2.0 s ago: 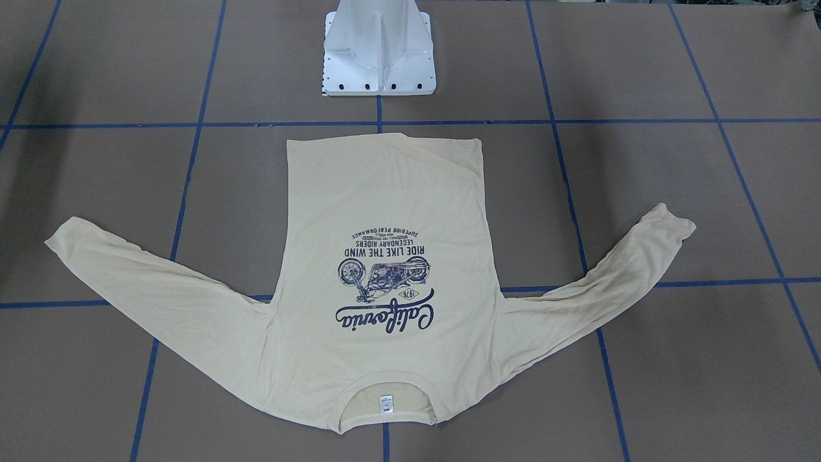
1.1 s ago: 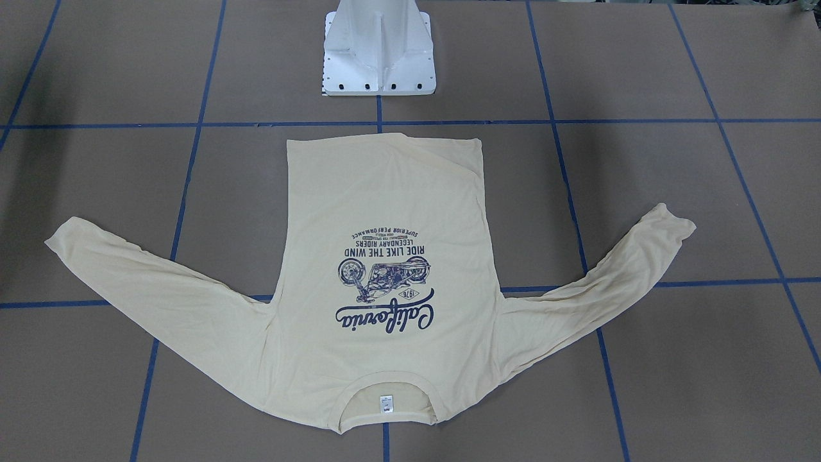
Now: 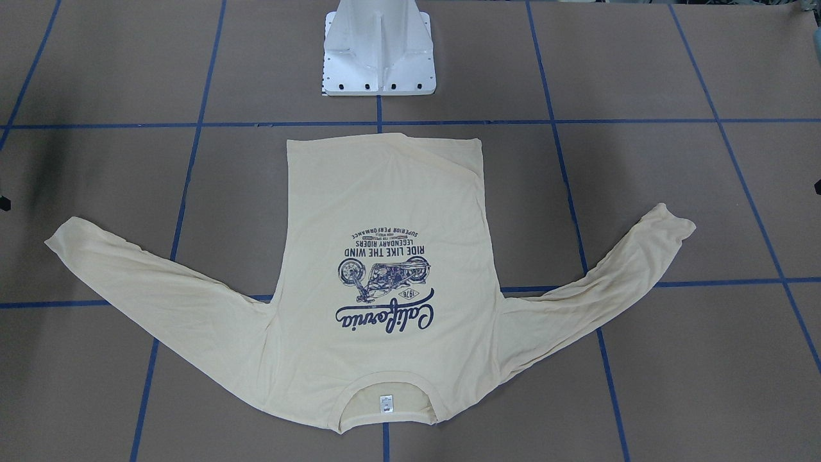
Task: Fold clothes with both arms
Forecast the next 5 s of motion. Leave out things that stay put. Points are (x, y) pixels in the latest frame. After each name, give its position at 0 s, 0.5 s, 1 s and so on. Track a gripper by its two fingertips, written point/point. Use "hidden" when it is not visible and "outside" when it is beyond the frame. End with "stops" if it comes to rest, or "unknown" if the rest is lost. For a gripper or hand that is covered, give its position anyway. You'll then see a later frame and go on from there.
robot's left gripper: outside/(818, 193) outside/(812, 192) outside/(812, 191) outside/(812, 190) outside/(812, 190) outside/(812, 189) outside/(810, 188) outside/(806, 186) stops
robot's right gripper: (9, 208)/outside (75, 222)/(27, 240) (81, 223)/(35, 239) (82, 229)/(39, 242) (83, 233)/(51, 243) (77, 237)/(60, 242) (76, 236)/(58, 241) (84, 229)/(38, 243) stops

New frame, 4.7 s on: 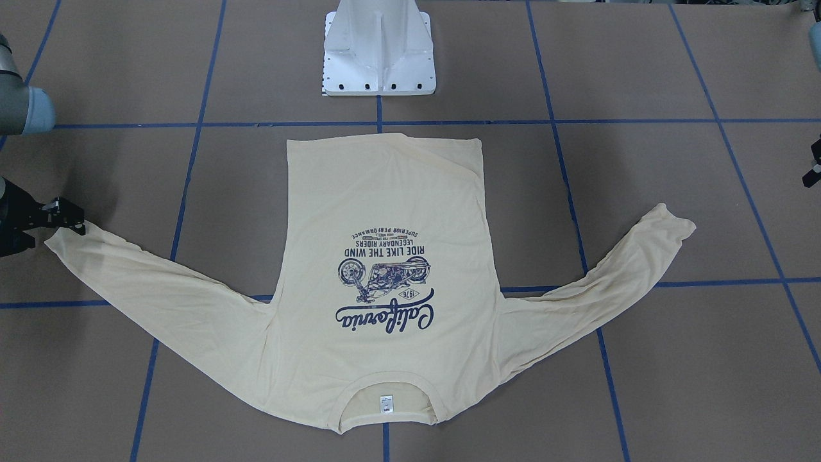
cream long-sleeve printed shirt: (375, 290) (375, 290) (375, 290) (375, 290) (375, 290) (376, 290) (381, 290) (392, 291) (405, 291) stops
robot's right gripper: (83, 232)/(36, 244) (82, 232)/(36, 243) (82, 232)/(40, 242) (79, 235)/(54, 241) (69, 238)/(68, 239) (76, 238)/(75, 238) (131, 235)/(129, 235) (246, 227)/(244, 228) (371, 268)/(369, 269) (408, 291)/(407, 292) (437, 289)/(435, 290)

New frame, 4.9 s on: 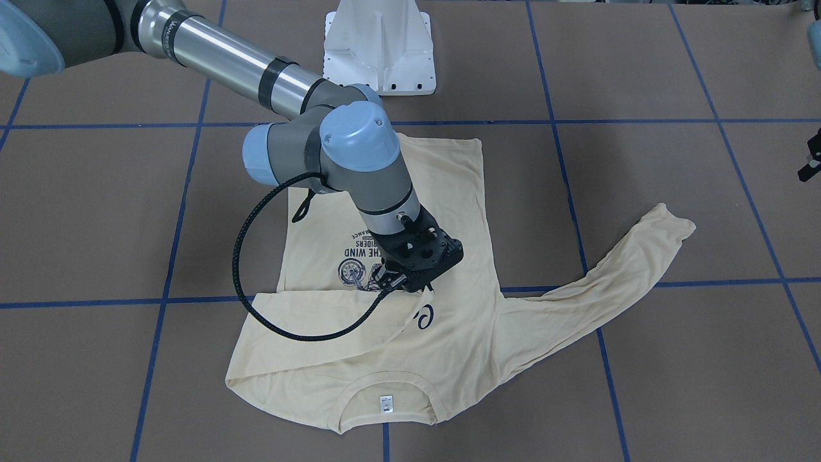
robot's left gripper: outside/(802, 179) outside/(802, 182) outside/(801, 184) (815, 212)/(763, 203) (734, 212)/(690, 212) (718, 221)/(678, 223) (701, 222)/(665, 223) (692, 224)/(659, 224) (687, 226)/(659, 226) (666, 232)/(664, 232) (652, 226)/(651, 226)
robot's right gripper: (427, 291)/(426, 291) (466, 278)/(445, 292) (473, 266)/(427, 292) (420, 258)/(366, 276) (322, 234)/(264, 246) (283, 217)/(224, 230) (279, 215)/(220, 228) (279, 215)/(220, 228) (278, 216)/(219, 229) (272, 220)/(213, 232) (261, 224)/(202, 237)

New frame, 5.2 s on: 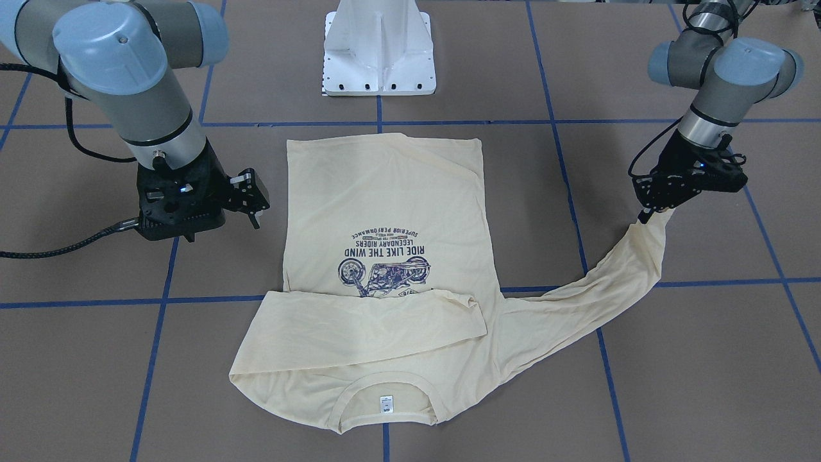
cream long-sleeve printed shirt: (403, 291) (396, 291) (389, 291) stops
robot's left gripper: (642, 223)/(641, 223) (593, 234)/(593, 234) (510, 228)/(509, 228) (369, 228)/(368, 228) (346, 245)/(345, 245) (317, 235)/(307, 234) (316, 224)/(263, 209) (367, 202)/(316, 190) (437, 164)/(389, 155) (465, 155)/(418, 148) (467, 154)/(420, 147)
robot's right gripper: (255, 226)/(196, 238) (202, 218)/(143, 228) (140, 211)/(80, 219) (115, 211)/(55, 219) (115, 212)/(54, 219) (116, 213)/(55, 220) (119, 211)/(58, 219) (149, 180)/(91, 188) (243, 153)/(196, 161) (300, 137)/(258, 142) (307, 147)/(267, 149)

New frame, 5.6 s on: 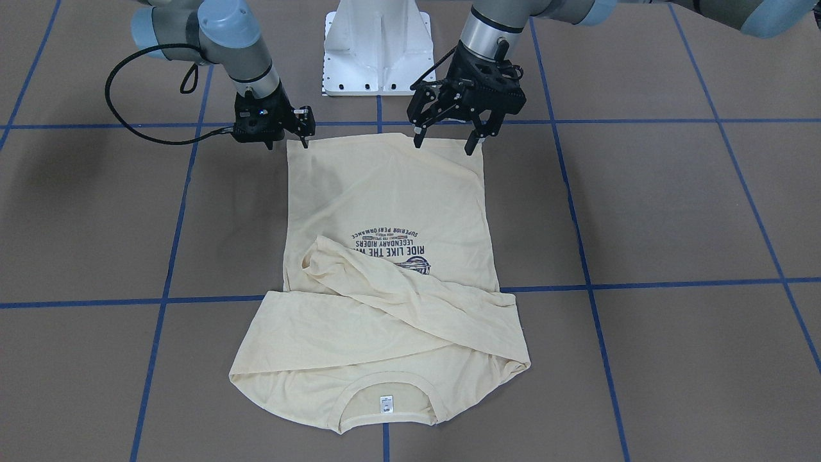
robot's left gripper: (465, 154)/(418, 146) (464, 153)/(417, 145) (463, 152)/(416, 145) (462, 152)/(415, 144) (462, 152)/(416, 145) (462, 152)/(415, 144) (463, 153)/(416, 145) (472, 155)/(426, 150) (483, 151)/(442, 151) (491, 151)/(455, 154) (492, 148)/(458, 151)
robot's right gripper: (306, 146)/(272, 148) (304, 147)/(277, 148) (297, 148)/(285, 149) (295, 149)/(287, 149) (296, 149)/(282, 150) (295, 150)/(283, 150) (290, 149)/(290, 149) stops

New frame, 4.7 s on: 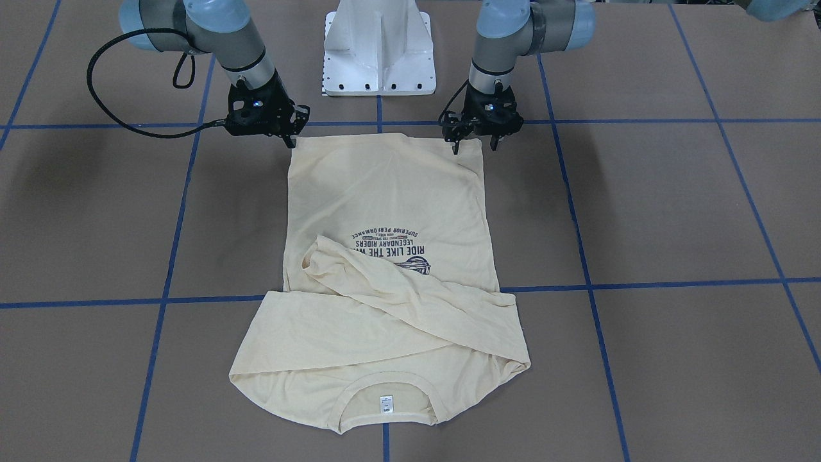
cream long-sleeve printed shirt: (384, 291) (384, 291) (384, 291) (384, 291) (384, 291) (384, 291) (383, 289) (381, 270) (378, 230) (377, 223) (376, 230)
robot's left gripper: (491, 149)/(456, 152) (492, 147)/(459, 151) (488, 147)/(460, 150) (485, 147)/(462, 150) (483, 148)/(464, 150) (475, 148)/(468, 148) (470, 146)/(470, 146) (475, 127)/(475, 127) (467, 87)/(466, 87) (455, 71)/(454, 71) (473, 103)/(472, 103)
robot's right gripper: (293, 146)/(293, 147) (293, 147)/(292, 147) (292, 148)/(292, 148) (292, 149)/(291, 149) (290, 150)/(290, 150) (289, 151)/(289, 151) (288, 151)/(288, 151) (279, 137)/(279, 137) (261, 98)/(260, 98) (257, 78)/(257, 78) (252, 106)/(252, 107)

